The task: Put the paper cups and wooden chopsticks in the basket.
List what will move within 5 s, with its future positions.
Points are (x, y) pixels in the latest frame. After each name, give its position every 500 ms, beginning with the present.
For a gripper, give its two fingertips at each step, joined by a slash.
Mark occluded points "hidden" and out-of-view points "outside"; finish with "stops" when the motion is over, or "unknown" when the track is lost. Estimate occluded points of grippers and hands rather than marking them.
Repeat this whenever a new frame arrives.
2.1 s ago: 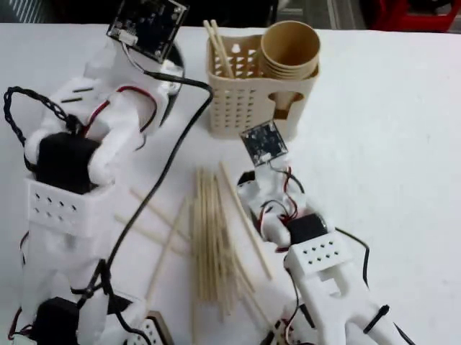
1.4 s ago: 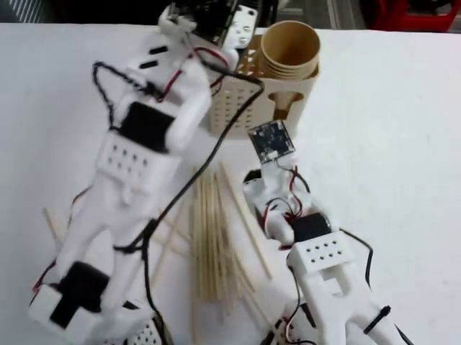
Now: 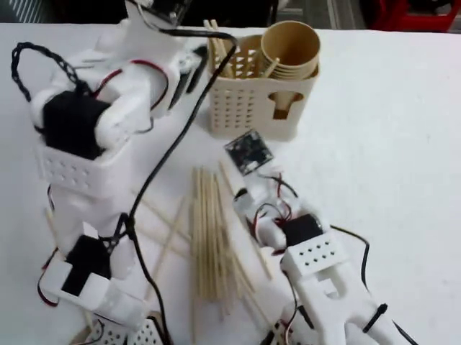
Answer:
wooden chopstick: (246, 220) (246, 220) (246, 220) (246, 220) (238, 225) (240, 223) (243, 220) stops
wooden chopstick: (195, 272) (195, 272) (195, 272) (195, 272) (191, 271) (189, 270) (189, 270) (188, 269) (190, 268) (194, 267) (176, 269)
wooden chopstick: (228, 234) (228, 234) (228, 234) (225, 232) (229, 230) (237, 226) (241, 222) stops
left gripper: (178, 45)/(204, 47) (146, 63)/(178, 68) (121, 104)/(154, 110) (108, 158)/(138, 163) (104, 182)/(129, 187) (112, 205)/(136, 211) (137, 217)/(158, 225) (163, 224)/(181, 232) (174, 225)/(189, 231) (180, 225)/(192, 229) (171, 220)/(178, 223)
right gripper: (241, 191)/(258, 183) (224, 213)/(240, 203) (215, 222)/(231, 213) (215, 224)/(230, 216) (215, 223)/(226, 217) (224, 216)/(233, 212) (231, 212)/(239, 208) stops

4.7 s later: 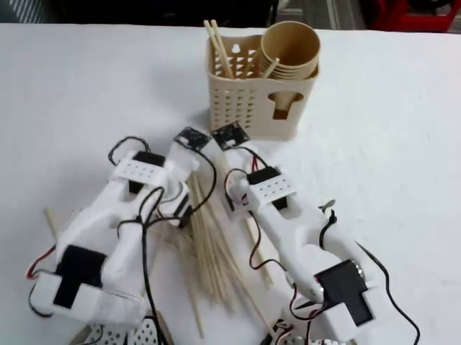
wooden chopstick: (245, 218) (245, 218) (246, 215) (247, 213) (248, 211) (245, 186) (240, 122) (236, 67) (242, 54) (249, 68) (249, 68)
wooden chopstick: (187, 268) (169, 270) (157, 259) (145, 234) (133, 210) (119, 176) (92, 180) (86, 202) (86, 214) (85, 211) (81, 194)
left gripper: (176, 222)/(184, 226) (167, 218)/(174, 221) (162, 208)/(169, 211) (154, 183)/(161, 186) (145, 158)/(153, 161) (136, 125)/(146, 127) (99, 128)/(110, 130) (91, 152)/(102, 154) (90, 166)/(101, 167) (88, 161)/(99, 162) (80, 133)/(92, 134)
right gripper: (233, 211)/(241, 208) (233, 211)/(241, 208) (236, 208)/(243, 206) (237, 205)/(244, 203) (238, 203)/(245, 200) (238, 175)/(246, 173) (233, 112)/(245, 110) (227, 40)/(239, 39) (228, 13)/(248, 9) (237, 54)/(257, 45) (241, 167)/(260, 160)

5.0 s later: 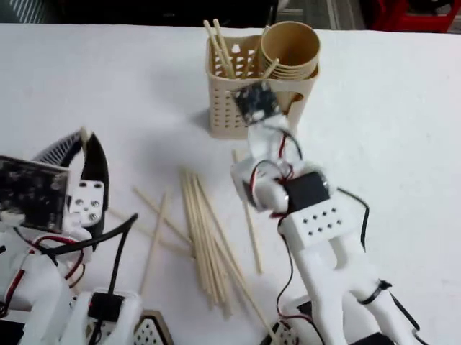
wooden chopstick: (81, 194) (90, 100) (180, 36) (219, 36) (228, 58) (243, 88) stops
left gripper: (80, 133)/(92, 134) (61, 72)/(76, 74) (158, 1)/(173, 4) (203, 3)/(217, 3) (215, 22)/(228, 26) (191, 66)/(218, 75) (133, 121)/(162, 128) (70, 191)/(97, 191) (43, 244)/(68, 239) (45, 239)/(66, 233) (49, 238)/(68, 232)
right gripper: (241, 167)/(260, 160) (240, 190)/(258, 183) (242, 191)/(260, 184) (256, 183)/(274, 178) (256, 183)/(274, 178) (253, 185)/(272, 179) (243, 191)/(261, 184) (230, 203)/(247, 194) stops

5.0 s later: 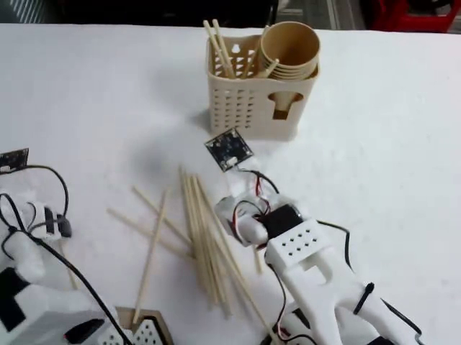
wooden chopstick: (67, 262) (63, 241) (59, 214) (60, 194) (65, 160) hidden hidden hidden hidden (234, 40) (250, 45)
left gripper: (49, 238)/(68, 232) (55, 226)/(64, 224) (55, 211)/(63, 209) (58, 190)/(65, 189) (65, 150)/(72, 150) (82, 109)/(90, 109) (105, 74)/(114, 75) (128, 40)/(138, 41) (179, 20)/(189, 20) (230, 0)/(241, 0) (255, 0)/(267, 0)

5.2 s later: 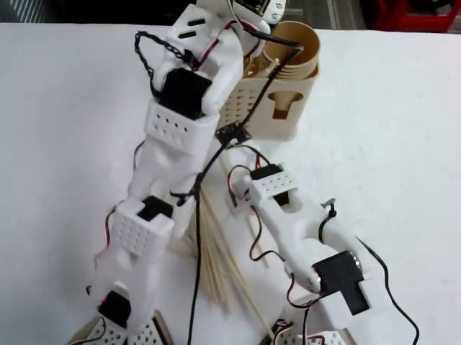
wooden chopstick: (256, 47) (243, 75) (241, 80) (241, 80) hidden hidden hidden hidden hidden hidden hidden
wooden chopstick: (243, 208) (243, 208) (243, 208) (243, 209) (239, 177) (235, 145) (230, 114) (220, 36) (235, 43) (236, 53) (238, 62)
left gripper: (265, 0)/(277, 0) (245, 0)/(272, 2) (137, 13)/(178, 26) (83, 35)/(133, 47) (90, 82)/(134, 91) (96, 129)/(134, 134) (103, 176)/(134, 178) (110, 184)/(139, 187) (107, 185)/(135, 186) (103, 185)/(132, 186) (99, 185)/(129, 186)
right gripper: (236, 206)/(250, 201) (236, 206)/(250, 201) (236, 206)/(246, 201) (235, 201)/(242, 198) (232, 174)/(240, 171) (229, 147)/(239, 144) (226, 120)/(237, 116) (213, 24)/(225, 23) (226, 13)/(243, 11) (223, 57)/(241, 52) (219, 100)/(239, 93)

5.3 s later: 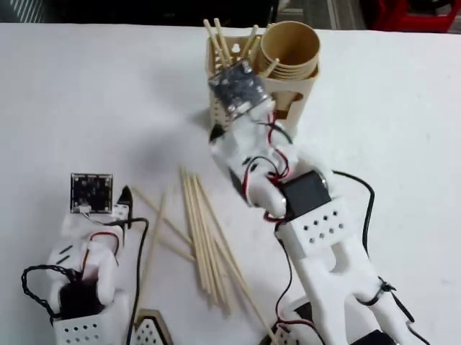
wooden chopstick: (212, 244) (212, 244) (212, 244) (214, 243) (216, 241) (217, 240) (219, 240) (231, 238) (246, 230) (255, 220) (256, 218)
wooden chopstick: (220, 234) (220, 234) (220, 234) (220, 234) (218, 233) (217, 232) (220, 230) (234, 229) (250, 222) (258, 212) (259, 211)
left gripper: (97, 185)/(127, 186) (94, 186)/(124, 186) (91, 186)/(121, 186) (91, 186)/(120, 186) (91, 186)/(120, 186) (91, 186)/(120, 186) (91, 186)/(120, 186) (91, 186)/(120, 186) (93, 182)/(122, 182) (117, 182)/(145, 185) (144, 188)/(170, 193)
right gripper: (217, 127)/(238, 118) (204, 166)/(223, 157) (191, 205)/(207, 196) (189, 213)/(204, 205) (192, 211)/(206, 204) (192, 210)/(204, 203) (192, 208)/(202, 202) (204, 199)/(213, 194) (225, 194)/(234, 189) (243, 190)/(252, 186) (246, 188)/(255, 185)

